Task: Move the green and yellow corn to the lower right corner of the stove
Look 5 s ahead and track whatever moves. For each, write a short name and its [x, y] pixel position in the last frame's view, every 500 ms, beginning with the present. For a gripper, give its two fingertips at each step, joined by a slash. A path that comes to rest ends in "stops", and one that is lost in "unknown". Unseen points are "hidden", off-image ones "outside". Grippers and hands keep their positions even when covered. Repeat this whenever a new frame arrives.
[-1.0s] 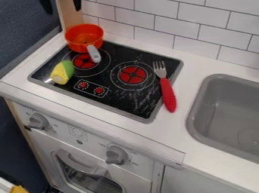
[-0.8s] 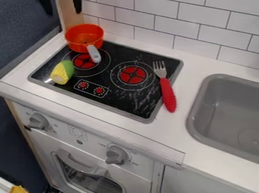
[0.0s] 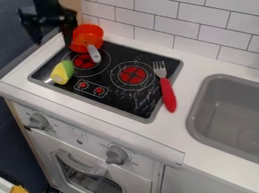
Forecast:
green and yellow toy corn: [62, 72] [62, 72] [62, 72] [64, 72] [62, 66] [67, 52] [101, 64] [140, 98] [153, 109] [154, 110] [155, 110]
black robot gripper: [38, 44]/[68, 47] [38, 64]/[67, 68] [46, 73]/[72, 78] [51, 78]/[76, 83] [48, 74]/[74, 78] [53, 61]/[80, 63] [85, 72]/[115, 75] [124, 106]/[154, 110] [136, 112]/[166, 122] [135, 107]/[167, 117] [135, 101]/[168, 112]

